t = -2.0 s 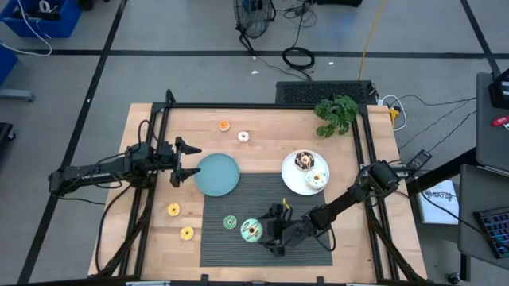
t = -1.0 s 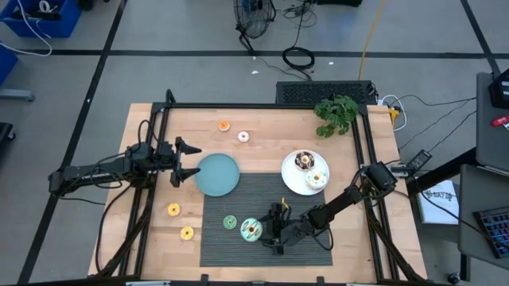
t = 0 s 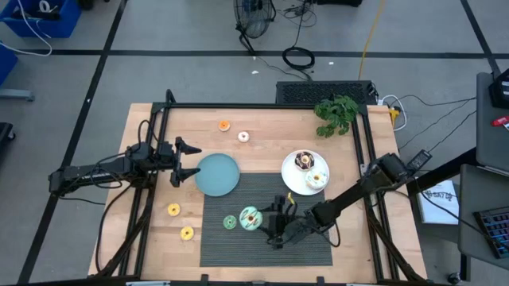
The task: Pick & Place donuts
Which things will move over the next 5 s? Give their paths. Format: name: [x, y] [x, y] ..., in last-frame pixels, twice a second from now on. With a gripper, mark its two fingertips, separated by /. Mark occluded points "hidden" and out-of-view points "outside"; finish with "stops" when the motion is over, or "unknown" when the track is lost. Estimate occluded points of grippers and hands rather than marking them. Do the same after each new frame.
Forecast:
large mint-frosted striped donut: [251, 218] [272, 199] [296, 182] [294, 174] [293, 173] [293, 173] [294, 173] [296, 172] [296, 170] [294, 168] [291, 170]
robot's right gripper: [256, 225]/[258, 211] [274, 206]/[278, 193] [293, 185]/[301, 175] [298, 181]/[306, 172] [287, 188]/[291, 174] [291, 184]/[294, 171] [295, 182]/[298, 169] [296, 178]/[299, 166] [296, 178]/[300, 167] [293, 173]/[294, 169] [290, 172]/[290, 172]

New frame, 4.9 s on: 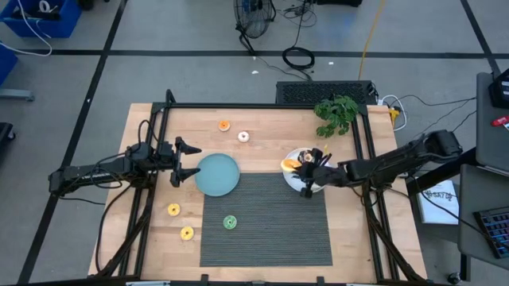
large mint-frosted striped donut: [292, 166] [287, 188] [284, 206] [285, 206] [284, 212] [288, 221] [289, 225] stops
robot's left gripper: [203, 151]/[202, 169] [203, 151]/[202, 169] [201, 148]/[199, 167] [210, 159]/[208, 177] [239, 171]/[238, 192] [269, 178]/[268, 192] [276, 225]/[271, 238] [283, 214]/[278, 227] [286, 220]/[280, 232] [288, 220]/[285, 231] [287, 223]/[285, 231]
robot's right gripper: [292, 169]/[292, 168] [286, 196]/[286, 196] [289, 201]/[289, 201] [289, 202]/[289, 202] [286, 207]/[286, 207] [291, 218]/[291, 218] stops

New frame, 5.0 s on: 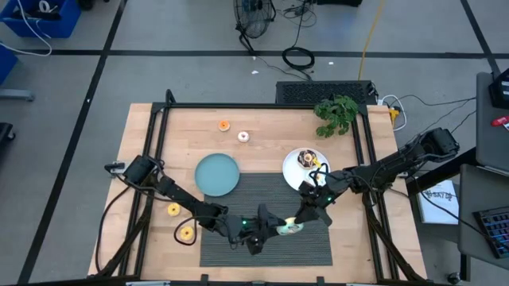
large mint-frosted striped donut: [289, 226] [286, 218] [283, 216] [281, 214] [281, 211] [277, 198] [269, 178] [274, 162] [274, 155] stops
robot's left gripper: [287, 223]/[285, 231] [283, 216]/[283, 220] [280, 216]/[280, 218] [276, 213]/[276, 214] [277, 210]/[277, 212] [276, 199]/[277, 201] [261, 172]/[261, 173] [269, 160]/[270, 162] [270, 154]/[270, 155] stops
robot's right gripper: [292, 221]/[292, 221] [286, 210]/[286, 210] [286, 209]/[286, 209] [286, 209]/[286, 209] [290, 213]/[283, 202] [280, 193]/[280, 175] [284, 184]/[285, 166] [279, 166]/[283, 150] [279, 163]/[281, 147] [277, 160]/[280, 144] [277, 160]/[278, 149]

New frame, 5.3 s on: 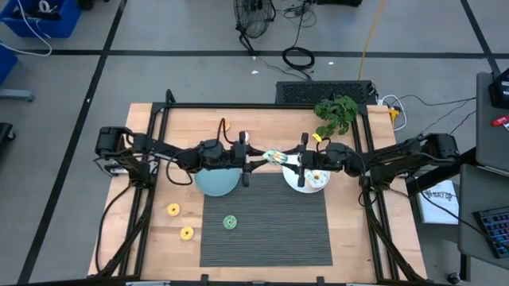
large mint-frosted striped donut: [275, 157] [287, 161] [296, 164] [299, 168] [299, 168] [299, 170] stops
robot's left gripper: [269, 153]/[270, 159] [262, 144]/[263, 152] stops
robot's right gripper: [277, 159]/[278, 152] [288, 161]/[289, 156] [300, 165]/[300, 162] [302, 168]/[302, 165] [302, 168]/[302, 165] [301, 170]/[301, 167] [300, 173]/[302, 164] [301, 173]/[303, 162] [307, 165]/[309, 153] [320, 167]/[321, 155] [322, 171]/[322, 158]

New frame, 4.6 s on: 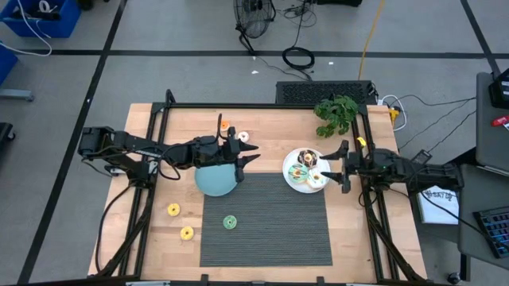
robot's left gripper: [260, 147]/[261, 154] [259, 147]/[261, 154] [251, 186]/[249, 193] [239, 213]/[238, 224] [226, 209]/[225, 228] [219, 213]/[219, 232] [226, 211]/[226, 229] [229, 210]/[230, 228] stops

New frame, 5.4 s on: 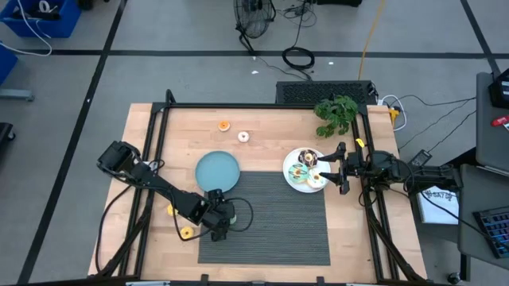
small green donut: [229, 218] [234, 219] hidden hidden hidden hidden hidden [229, 171] stops
robot's left gripper: [229, 207]/[231, 224] [233, 215]/[234, 224] [230, 200]/[230, 206] [225, 168]/[227, 174] [227, 164]/[230, 172] [219, 160]/[225, 175] [188, 188]/[200, 200] [165, 205]/[180, 210] [167, 207]/[181, 212] [170, 208]/[183, 215] [167, 207]/[180, 211]

